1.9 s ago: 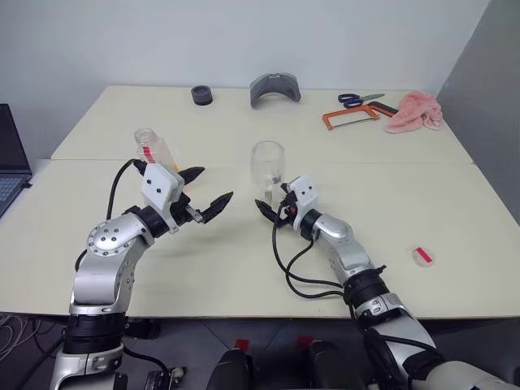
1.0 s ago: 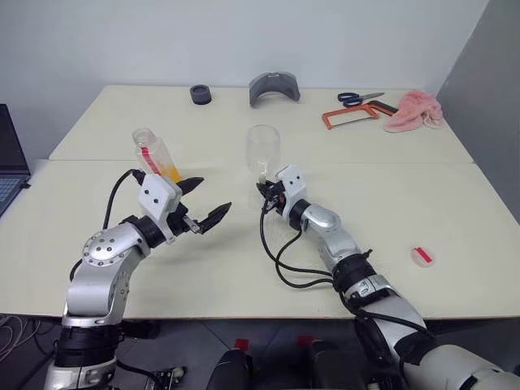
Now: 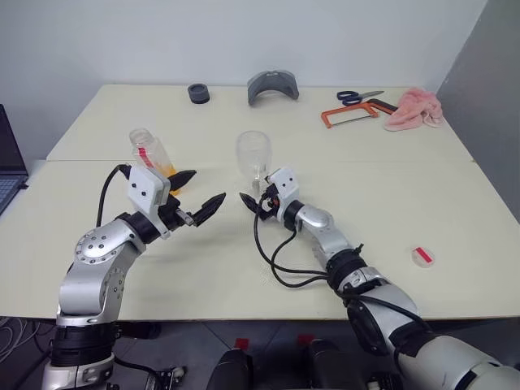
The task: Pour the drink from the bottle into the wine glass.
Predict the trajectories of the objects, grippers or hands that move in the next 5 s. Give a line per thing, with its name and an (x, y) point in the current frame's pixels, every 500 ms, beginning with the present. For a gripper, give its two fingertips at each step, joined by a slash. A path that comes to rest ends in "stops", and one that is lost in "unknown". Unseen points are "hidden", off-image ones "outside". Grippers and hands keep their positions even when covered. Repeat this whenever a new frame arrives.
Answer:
clear drink bottle with red stripe: (155, 163) (155, 163) (160, 162) (163, 161) (163, 161) (163, 161) (167, 156) (192, 135) (215, 110) (224, 114) (225, 107)
left gripper: (197, 171)/(227, 193) (192, 167)/(223, 187) (137, 202)/(176, 204) (136, 182)/(173, 188) (138, 172)/(174, 177) (140, 162)/(175, 166) (146, 151)/(178, 153) (175, 127)/(202, 133) (214, 94)/(228, 119) (229, 99)/(231, 128) (230, 96)/(229, 127)
right gripper: (239, 193)/(265, 177) (257, 204)/(278, 186) (275, 232)/(292, 202) (258, 233)/(278, 202) (255, 230)/(275, 198) (252, 228)/(272, 194) (252, 222)/(272, 188) (271, 207)/(293, 175) (308, 189)/(331, 159) (306, 187)/(329, 157) (304, 187)/(326, 158)

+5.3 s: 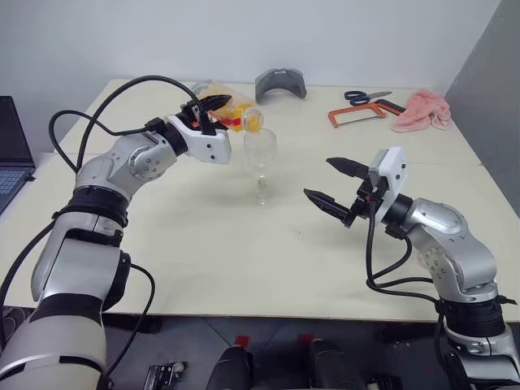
clear drink bottle with red stripe: (225, 106) (222, 104) (220, 101) (220, 94) (218, 92) (218, 93) (217, 96) (214, 106) (188, 141) (167, 160) (158, 169)
left gripper: (232, 97)/(229, 128) (228, 94)/(226, 126) (226, 93)/(223, 125) (227, 84)/(224, 116) (227, 82)/(223, 114) (226, 83)/(223, 115) (225, 85)/(222, 117) (218, 91)/(221, 121) (172, 136)/(197, 143) (146, 157)/(176, 157) (137, 168)/(167, 167)
right gripper: (303, 189)/(326, 160) (304, 193)/(325, 161) (303, 196)/(323, 162) (301, 198)/(322, 164) (300, 199)/(320, 166) (300, 200)/(319, 167) (300, 199)/(320, 166) (299, 190)/(322, 156) (270, 209)/(290, 171) (250, 216)/(268, 179) (237, 217)/(256, 179)

